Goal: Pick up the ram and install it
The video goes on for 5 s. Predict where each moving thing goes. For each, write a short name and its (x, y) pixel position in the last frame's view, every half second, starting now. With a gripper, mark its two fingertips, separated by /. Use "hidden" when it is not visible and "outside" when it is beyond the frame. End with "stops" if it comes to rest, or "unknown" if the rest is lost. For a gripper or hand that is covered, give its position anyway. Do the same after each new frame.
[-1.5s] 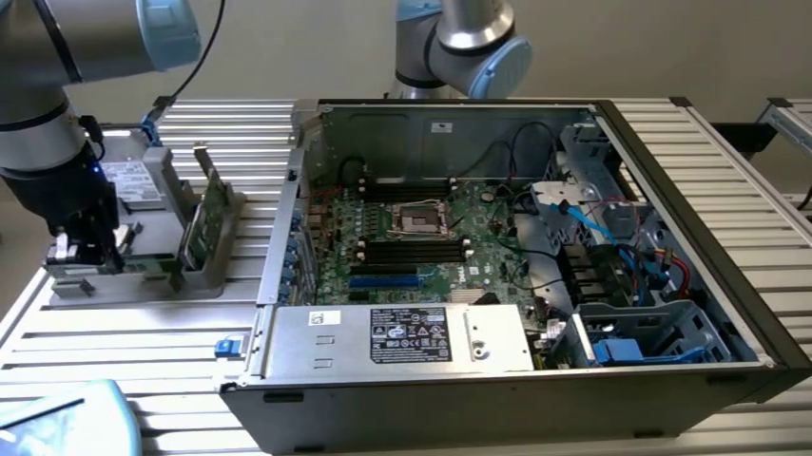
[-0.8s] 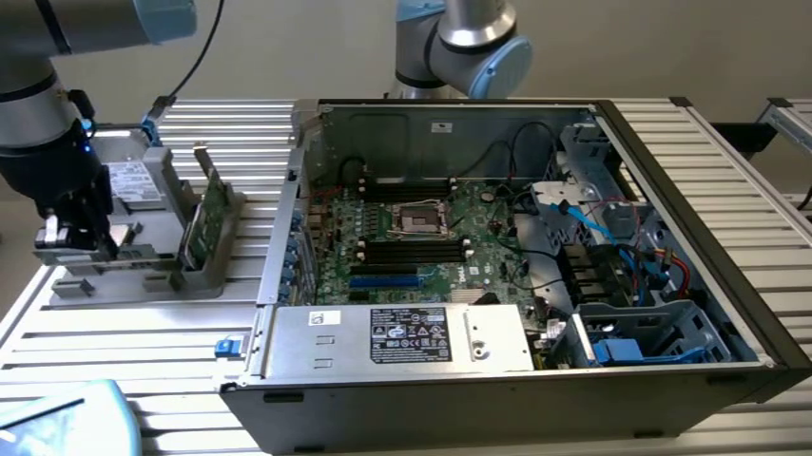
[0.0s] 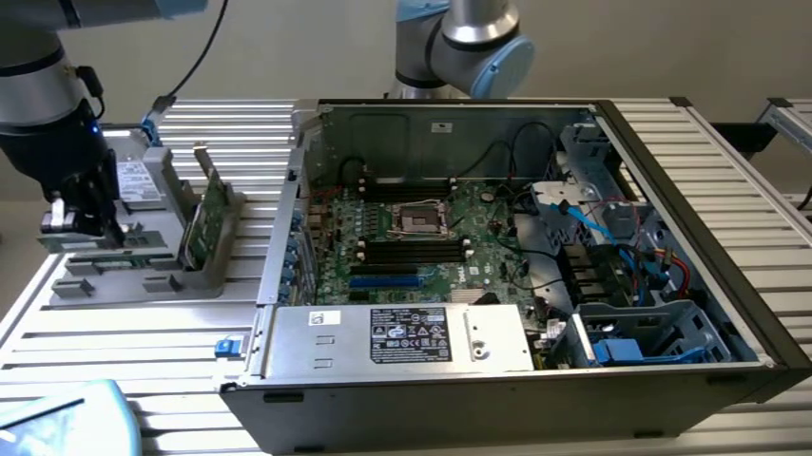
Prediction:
green RAM stick: (104, 241) (109, 231) (115, 221) (121, 211) (128, 204) (135, 196) (143, 188) (151, 182) (163, 179) (181, 175) (203, 172)
gripper: (112, 242)/(111, 245) (119, 233)/(118, 236) (125, 223)/(124, 226) (131, 212)/(130, 215) (136, 201)/(135, 204) (146, 194)/(145, 197) (158, 189)/(157, 191) (164, 182)/(163, 185) (171, 179)/(170, 182) (194, 177)/(193, 180) (216, 174)/(215, 177)

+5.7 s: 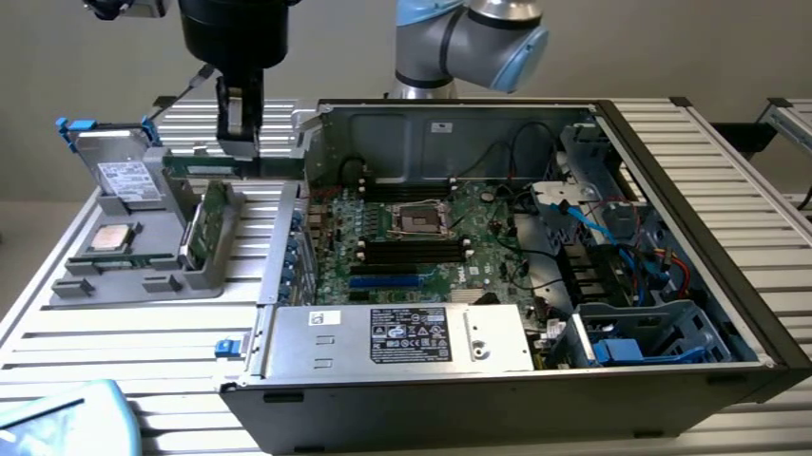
green RAM stick: (233, 167) (256, 164) (277, 162) (298, 161) (317, 161) (337, 160) (356, 160) (374, 161) (387, 164) (392, 167) (400, 170)
gripper: (246, 169)/(246, 172) (269, 165)/(268, 168) (290, 163)/(290, 166) (307, 162)/(307, 165) (327, 162)/(328, 164) (348, 161)/(348, 164) (367, 160)/(367, 163) (385, 160)/(385, 163) (397, 164)/(398, 167) (404, 168)/(404, 171) (405, 168)/(405, 171)

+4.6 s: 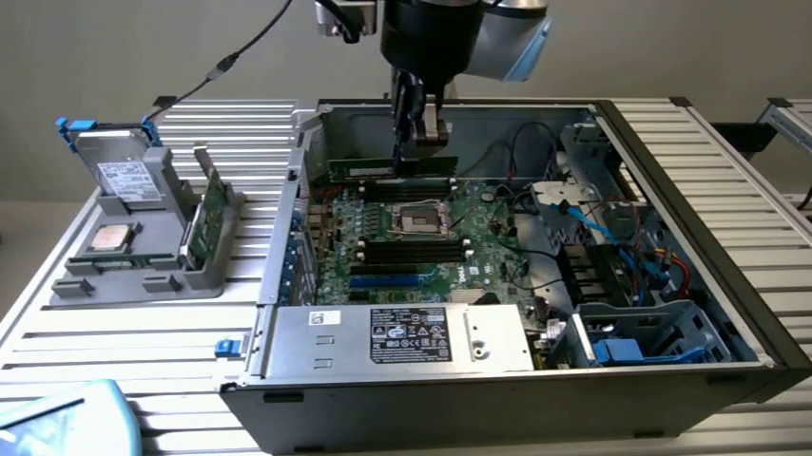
green RAM stick: (393, 167) (402, 170) (409, 175) (415, 180) (420, 186) (422, 191) (422, 193) (421, 195) (420, 197) (420, 200) (419, 205)
gripper: (404, 168)/(404, 171) (407, 169)/(408, 171) (421, 174)/(422, 176) (428, 179)/(429, 182) (430, 185)/(430, 188) (430, 190)/(431, 193) (430, 194)/(430, 197) (429, 196)/(429, 199) (428, 197)/(429, 200) stops

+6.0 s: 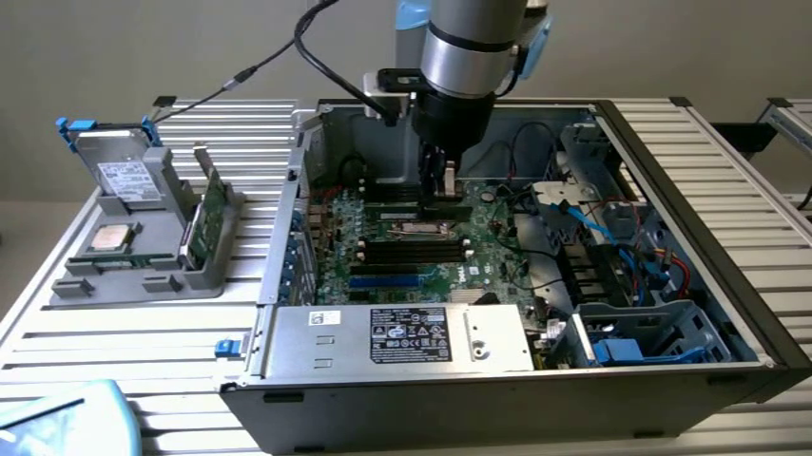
green RAM stick: (417, 215) (417, 219) (417, 223) (416, 227) (416, 231) (416, 233) (415, 235) (414, 237) stops
gripper: (425, 213)/(426, 215) (425, 218)/(425, 221) (424, 223)/(425, 226) (424, 225)/(424, 227) (424, 229)/(424, 231) (423, 233)/(423, 235) (422, 236)/(423, 239) stops

